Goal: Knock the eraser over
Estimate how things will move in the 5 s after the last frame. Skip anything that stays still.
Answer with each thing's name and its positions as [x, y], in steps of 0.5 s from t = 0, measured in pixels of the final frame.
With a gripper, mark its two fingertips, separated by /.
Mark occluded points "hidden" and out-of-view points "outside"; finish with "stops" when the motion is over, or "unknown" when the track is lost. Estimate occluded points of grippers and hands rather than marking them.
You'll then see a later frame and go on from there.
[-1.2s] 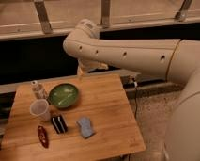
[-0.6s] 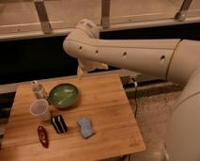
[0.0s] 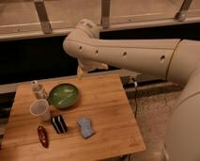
robot's right gripper: [81, 78]/[104, 67] [84, 77]/[102, 69] [90, 74]/[95, 72] [93, 79]/[94, 78] [96, 97]/[97, 95] [91, 102]/[93, 100] [91, 102]/[92, 101] [81, 120]/[83, 119] [79, 125]/[80, 124] [76, 128]/[77, 127] [69, 137]/[70, 136]

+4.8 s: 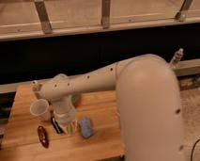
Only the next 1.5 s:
black eraser with white stripes: [59, 124] [59, 124] [59, 122] [58, 119]
robot's right gripper: [71, 134]/[72, 133] [66, 136]/[67, 135] [57, 124]/[59, 123] [65, 111]/[66, 110]

